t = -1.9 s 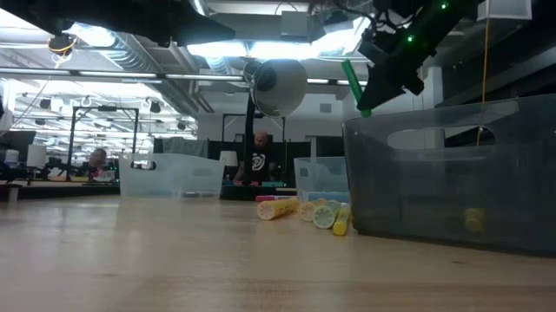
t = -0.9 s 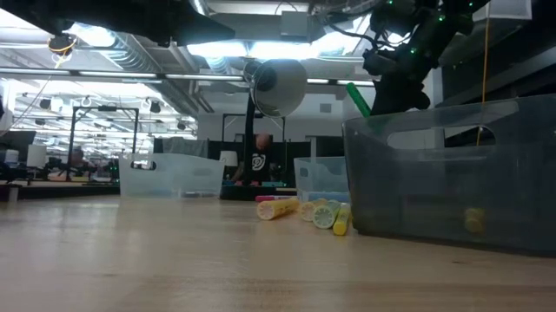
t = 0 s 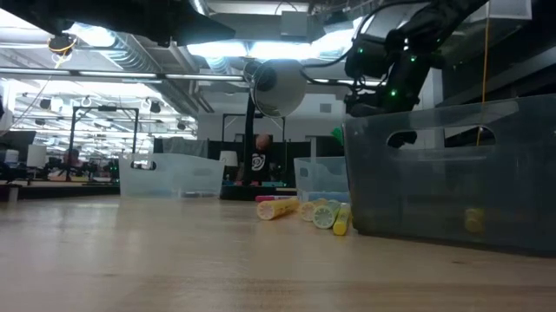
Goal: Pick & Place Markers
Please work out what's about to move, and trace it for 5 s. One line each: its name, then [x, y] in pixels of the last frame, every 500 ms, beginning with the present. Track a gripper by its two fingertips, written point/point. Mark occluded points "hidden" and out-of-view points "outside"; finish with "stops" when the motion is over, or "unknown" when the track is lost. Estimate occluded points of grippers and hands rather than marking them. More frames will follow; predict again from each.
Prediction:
green marker: [357, 146] [357, 147] [358, 147] [348, 181] [347, 194] stops
robot's left gripper: [234, 35]/[235, 35] [234, 35]/[235, 35] [234, 35]/[235, 35] [234, 35]/[235, 35] [235, 34]/[235, 36] [210, 10]/[204, 5] [178, 4]/outside [143, 19]/[134, 13] [135, 32]/[126, 26] [164, 63]/[161, 58] [164, 100]/[164, 97]
robot's right gripper: [365, 173]/[368, 173] [366, 173]/[369, 174] [366, 173]/[370, 174] [360, 171]/[367, 173] [359, 171]/[368, 173] [360, 171]/[368, 173] [360, 171]/[368, 173] [360, 171]/[368, 173] [349, 165]/[357, 167] [349, 165]/[356, 167] [359, 171]/[365, 172]

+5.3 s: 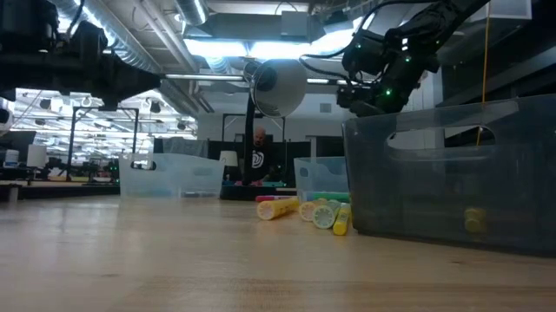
thick orange-yellow highlighter: [278, 208] [278, 208] [278, 208] [278, 208] [278, 208] [278, 208] [278, 208] [278, 208] [275, 208] [260, 205] [242, 177]
robot's left gripper: [161, 85]/[161, 82] [158, 87]/[158, 83] [156, 89]/[155, 86] [150, 80]/[147, 76] stops
robot's right gripper: [349, 165]/[354, 165] [330, 150]/[333, 152] [323, 136]/[322, 139] [314, 121]/[312, 125] [307, 119]/[304, 123] [284, 140]/[273, 137] [274, 153]/[258, 143] [289, 188]/[269, 179] [289, 215]/[267, 206] [275, 213]/[269, 210] [236, 175]/[233, 174]

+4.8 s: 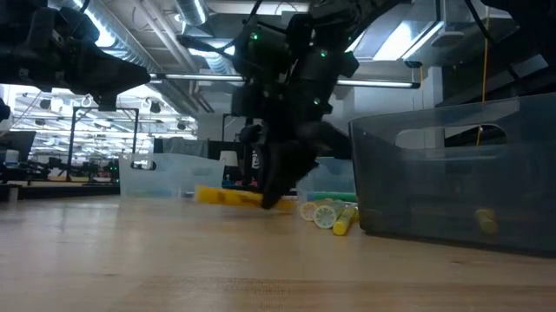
thick orange-yellow highlighter: [245, 199] [238, 143] [230, 88] [277, 70] [313, 75] [332, 70] [352, 76] [356, 105] [351, 131] [349, 153] hidden
robot's right gripper: [257, 203]/[253, 201] [227, 147]/[224, 148] [247, 95]/[244, 98] [292, 75]/[290, 77] [327, 78]/[326, 80] [346, 76]/[345, 78] [365, 80]/[364, 82] [368, 112]/[369, 113] [353, 135]/[355, 135] [353, 163]/[355, 163] [358, 171]/[360, 170]

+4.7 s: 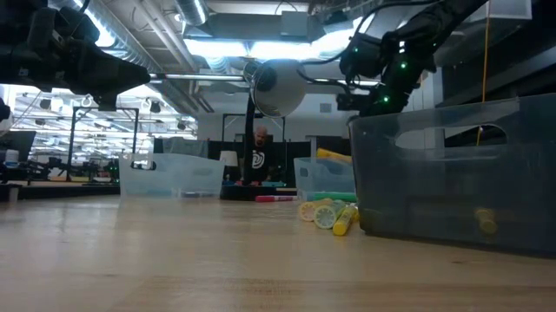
dark grey plastic bin: [462, 176] [462, 176] [462, 176] [462, 176] [462, 176] [468, 176] [498, 178] [516, 178] [522, 178] stops
robot's right gripper: [354, 168]/[356, 167] [360, 172]/[363, 171] [362, 174]/[367, 171] [317, 131]/[327, 135] [280, 61]/[286, 75] [272, 114]/[275, 129] [374, 152]/[372, 163] [473, 142]/[470, 140] [357, 109]/[367, 110] [301, 68]/[313, 79] [275, 96]/[287, 106]

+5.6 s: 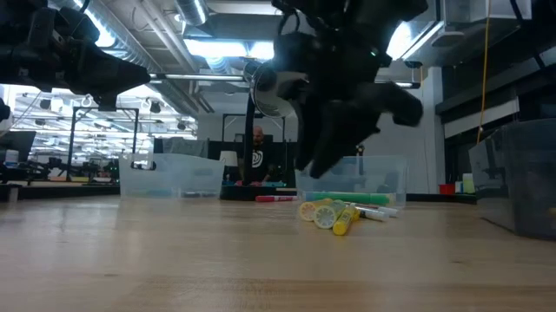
thick orange-yellow highlighter: [315, 209] [315, 209] [316, 209] [313, 209] [295, 207] [223, 166] [232, 120] [241, 74] [260, 54] [296, 71] [332, 88]
white marker: [365, 212] [365, 212] [367, 212] [379, 211] stops
robot's right gripper: [306, 175]/[294, 166] [317, 180]/[298, 170] [319, 193]/[299, 183] [320, 217]/[300, 208] [299, 212]/[294, 210] [220, 163]/[222, 164] [180, 108]/[184, 111] [209, 63]/[212, 67] [269, 43]/[271, 46] [315, 47]/[316, 49] [340, 88]/[341, 90]

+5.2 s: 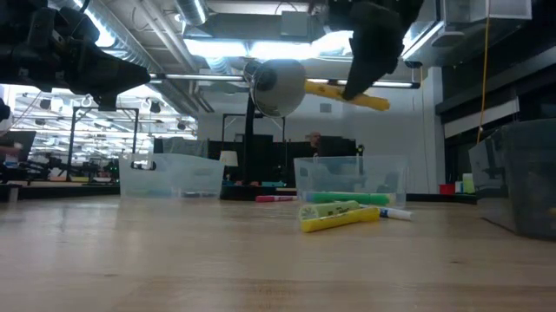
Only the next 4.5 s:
thick orange-yellow highlighter: [347, 95] [374, 107] [376, 114] [382, 102] [355, 84] [353, 101] [351, 118] [352, 132] [353, 146] [354, 157]
robot's right gripper: [346, 99]/[347, 100] [373, 113]/[374, 112] [376, 119]/[377, 118] [381, 106]/[383, 106] [355, 86]/[357, 87] [351, 106]/[355, 107] [350, 120]/[353, 121] [352, 136]/[355, 136] [352, 159]/[355, 158] [351, 161]/[355, 160]

